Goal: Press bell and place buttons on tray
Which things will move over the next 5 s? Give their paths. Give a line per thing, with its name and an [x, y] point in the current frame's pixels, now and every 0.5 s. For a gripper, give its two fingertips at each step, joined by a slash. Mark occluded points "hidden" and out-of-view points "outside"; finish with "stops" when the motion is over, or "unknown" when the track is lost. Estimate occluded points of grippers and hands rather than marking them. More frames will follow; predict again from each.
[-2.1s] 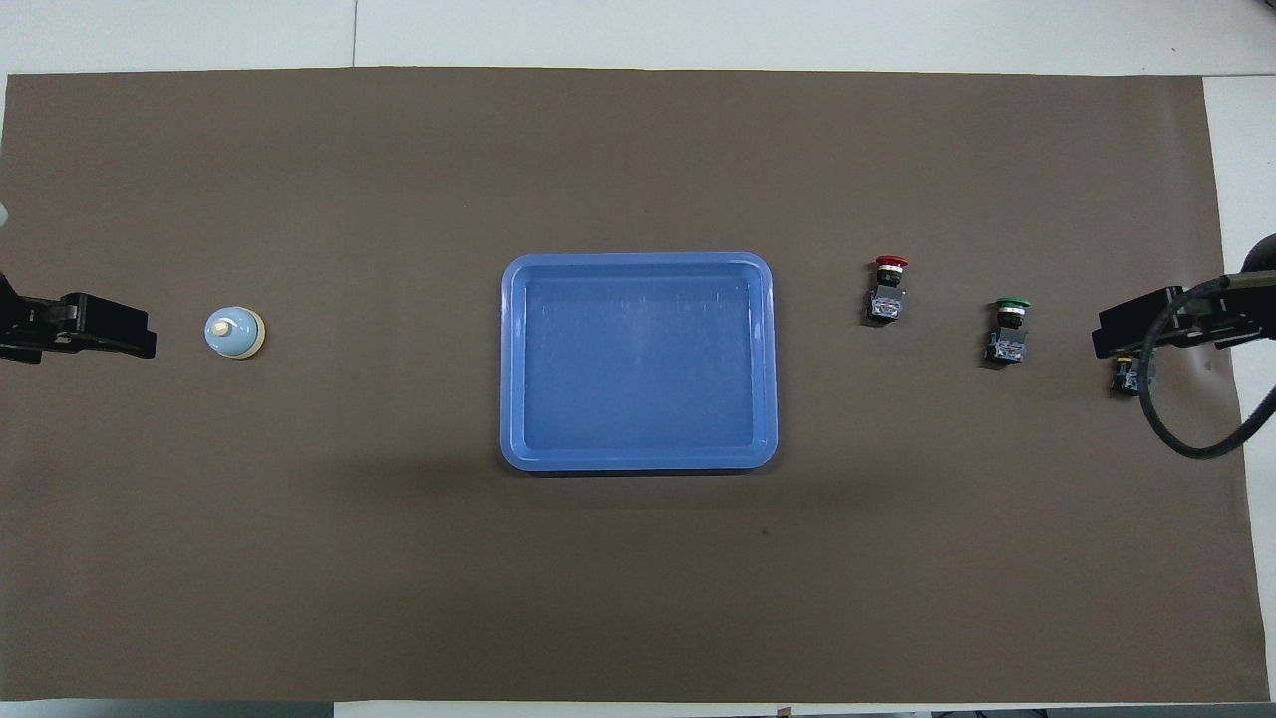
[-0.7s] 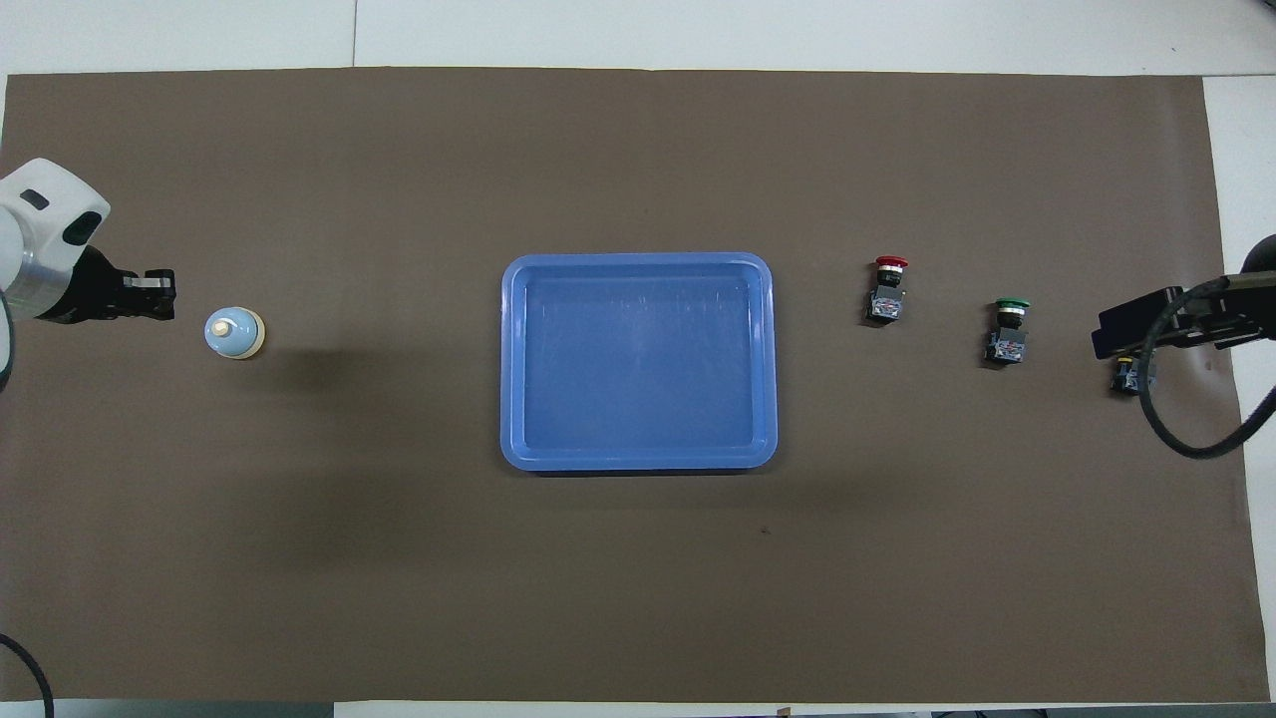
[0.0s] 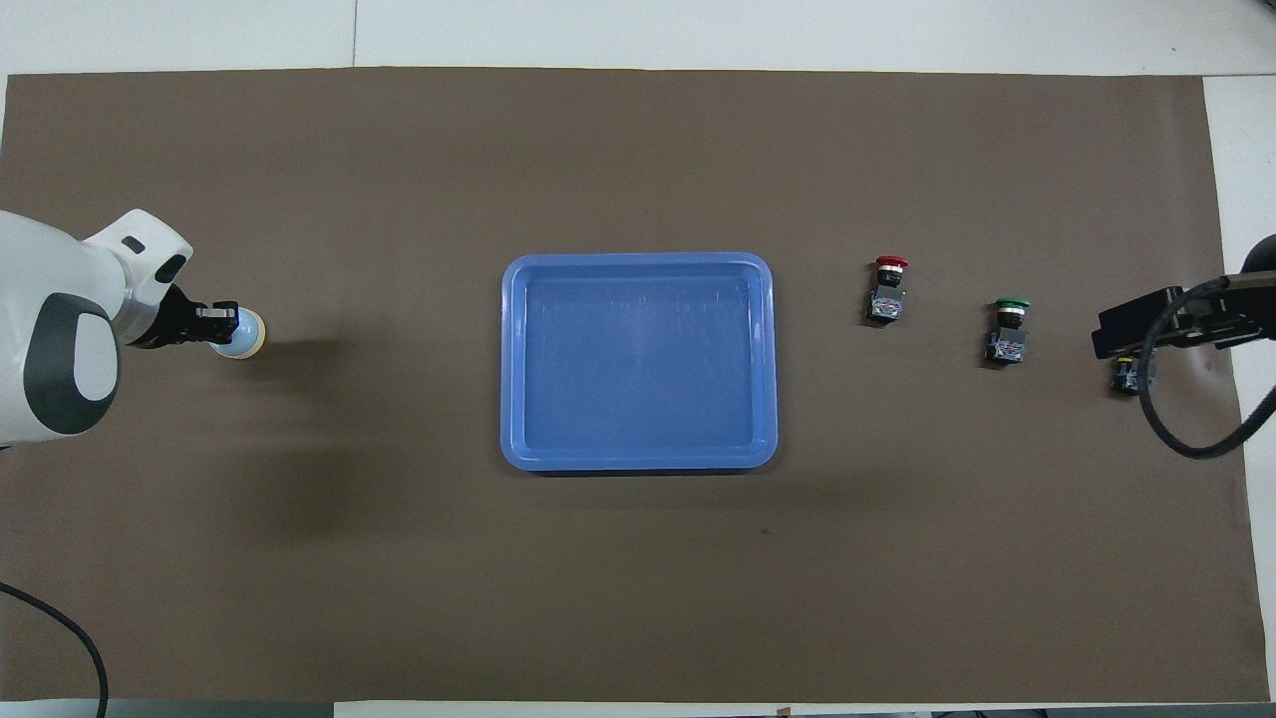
robot's left gripper: [212, 331]/[212, 331] [206, 330]/[205, 330] [153, 322]/[152, 322] [143, 357]/[89, 363] [160, 371]/[54, 379] [142, 371]/[36, 382] stops
robot's right gripper: [1216, 334]/[1103, 344] [1216, 334]/[1103, 344] [1216, 335]/[1103, 344] [1222, 335]/[1110, 343] [1226, 344]/[1114, 352] [1225, 344]/[1113, 352] [1094, 349]/[999, 349] [966, 349]/[892, 346] [937, 336]/[869, 333] [927, 319]/[862, 314] [905, 315]/[876, 311]

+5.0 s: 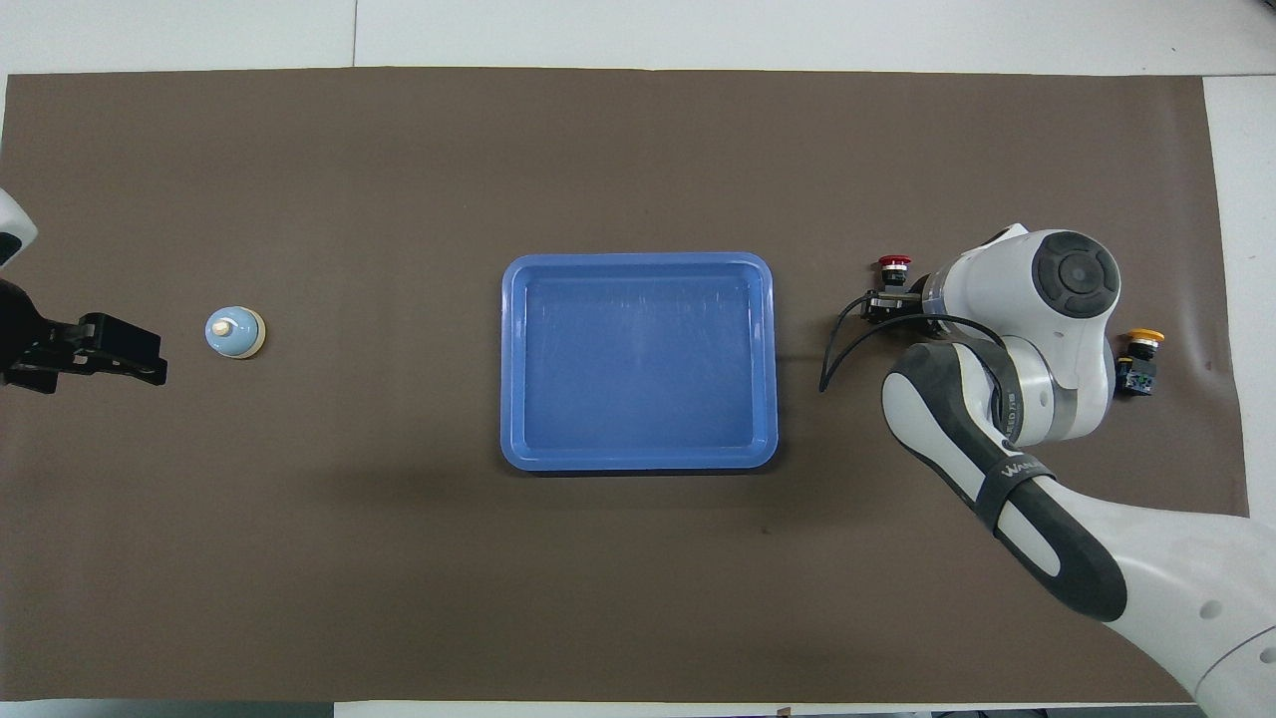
red push button: [891, 287] hidden hidden hidden hidden [718, 345] stops
robot's right gripper: [907, 315]/[875, 312] [900, 305]/[871, 301] [787, 313]/[755, 307] [732, 353]/[701, 349] [730, 372]/[701, 369] [754, 373]/[692, 364] [910, 316]/[832, 300] [1053, 317]/[978, 308] [1063, 347]/[993, 340] [1045, 348]/[987, 343] [1008, 340]/[979, 338]

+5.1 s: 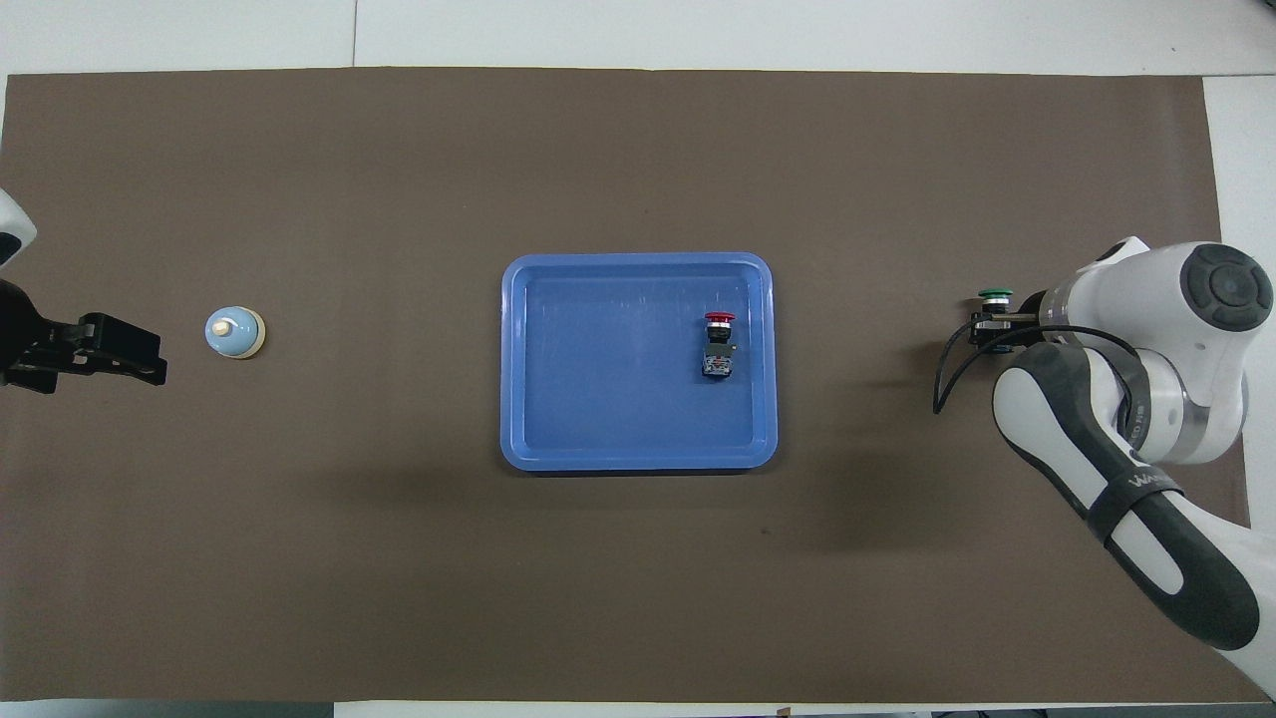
green push button: [993, 321] [883, 286] hidden hidden hidden [654, 351] stops
robot's right gripper: [1005, 336]/[975, 334] [896, 305]/[862, 302] [706, 346]/[673, 342] [662, 358]/[632, 355] [672, 365]/[634, 360] [783, 322]/[709, 304] [1021, 295]/[939, 284] [1189, 325]/[1111, 323] [1201, 370]/[1127, 370] [1181, 373]/[1108, 374] [1149, 372]/[1117, 372]

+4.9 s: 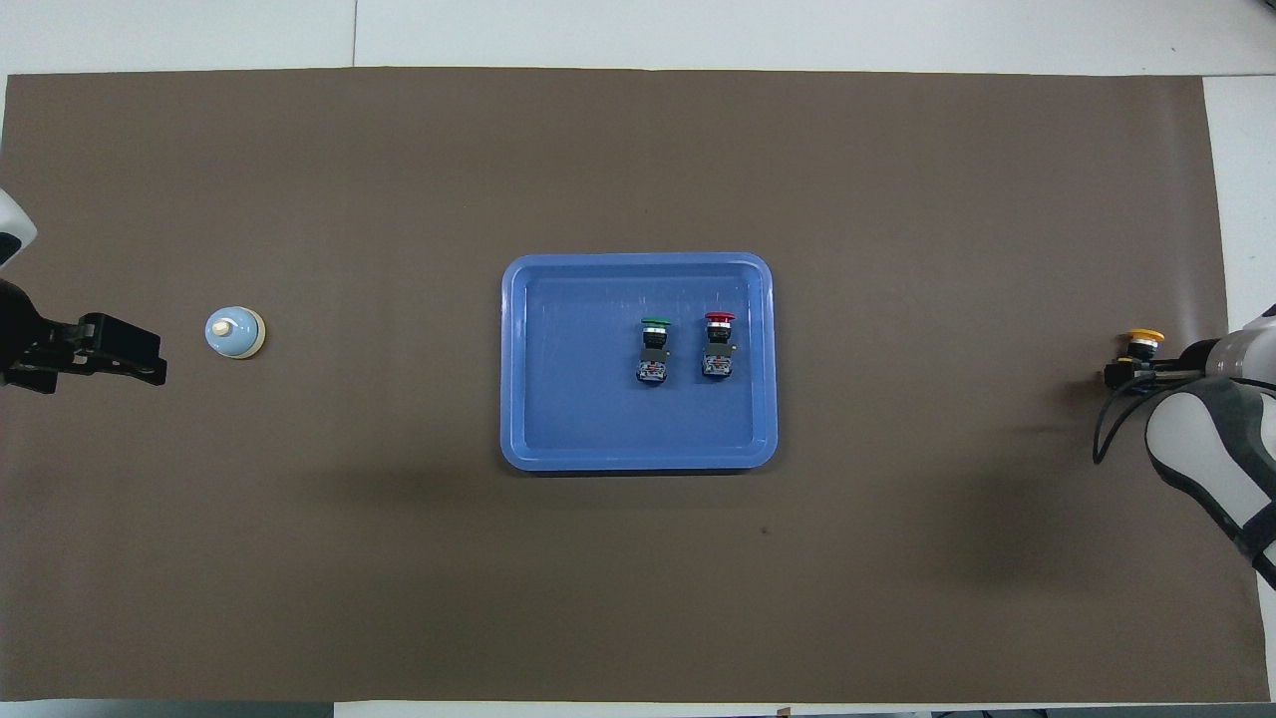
yellow push button: [1138, 363] [1101, 341] [923, 306] hidden hidden hidden hidden [592, 363] stops
robot's right gripper: [1154, 374]/[1117, 374] [1122, 352]/[1090, 354] [953, 318]/[917, 313] [743, 345]/[707, 338] [611, 366]/[578, 362] [606, 372]/[575, 372] [627, 371]/[572, 365] [821, 289]/[739, 268] [974, 276]/[883, 271] [1119, 312]/[1015, 317] [1171, 355]/[1062, 355]

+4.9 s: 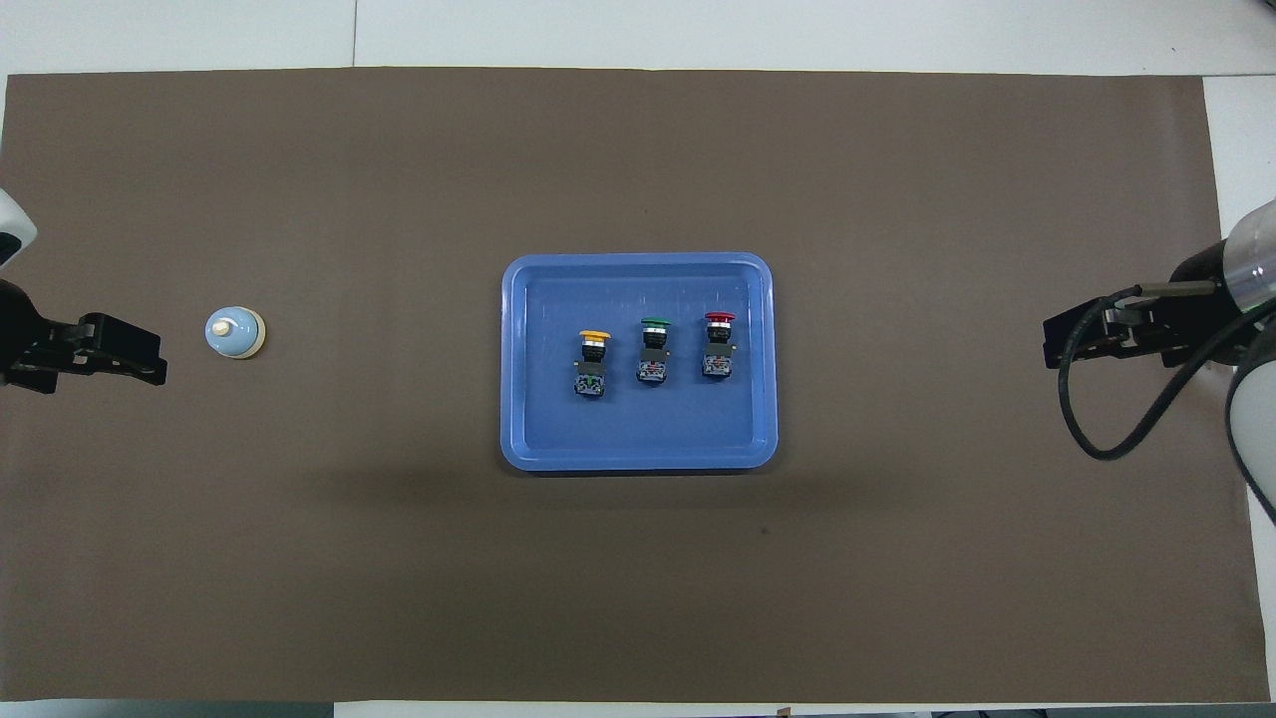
robot's left gripper: [145, 370]/[40, 381] [145, 370]/[40, 381] [145, 370]/[40, 381] [145, 370]/[40, 381] [145, 370]/[40, 381] [145, 370]/[40, 381] [147, 370]/[42, 380] [97, 347]/[68, 352] [164, 311]/[163, 311] [200, 326]/[200, 326] [208, 330]/[207, 330]
robot's right gripper: [1166, 354]/[1056, 355] [1196, 355]/[1087, 353] [1204, 355]/[1095, 352] [1207, 355]/[1098, 351] [1218, 355]/[1108, 350] [1255, 338]/[1140, 332] stops

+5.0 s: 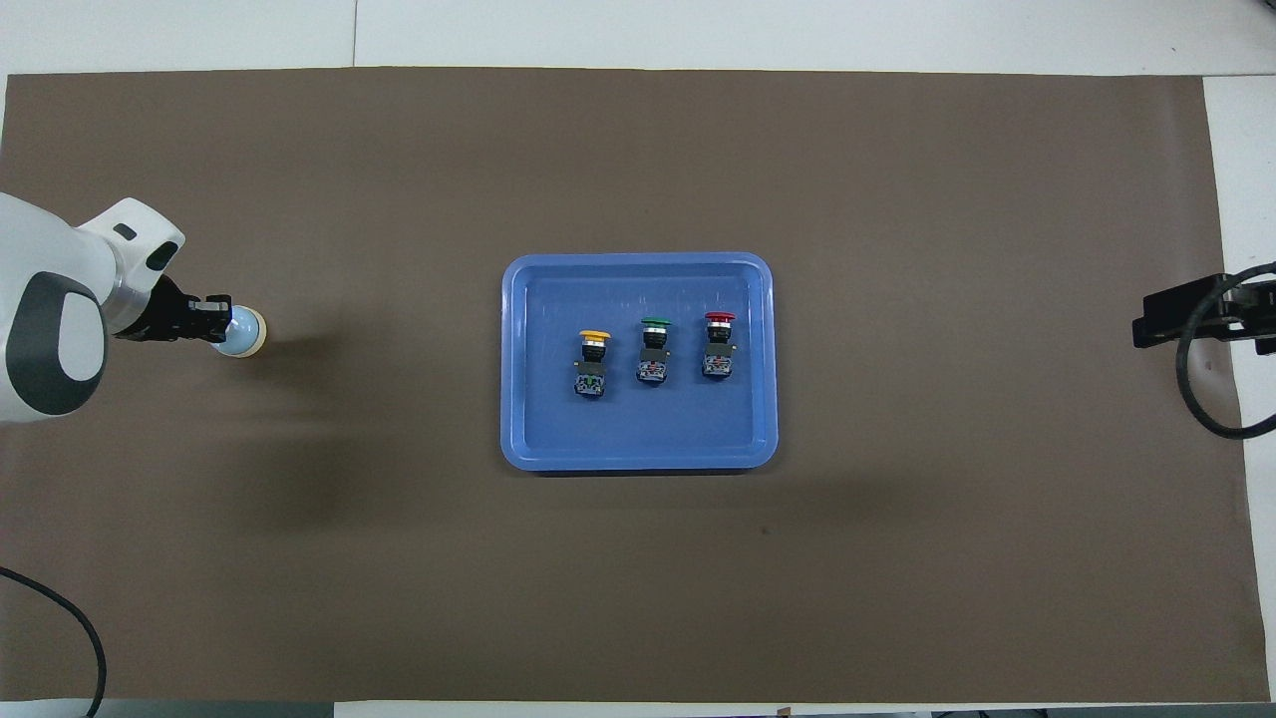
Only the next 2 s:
robot's left gripper: [208, 330]/[207, 330] [142, 316]/[129, 318] [118, 346]/[18, 361] [141, 351]/[37, 363] [141, 350]/[36, 362]

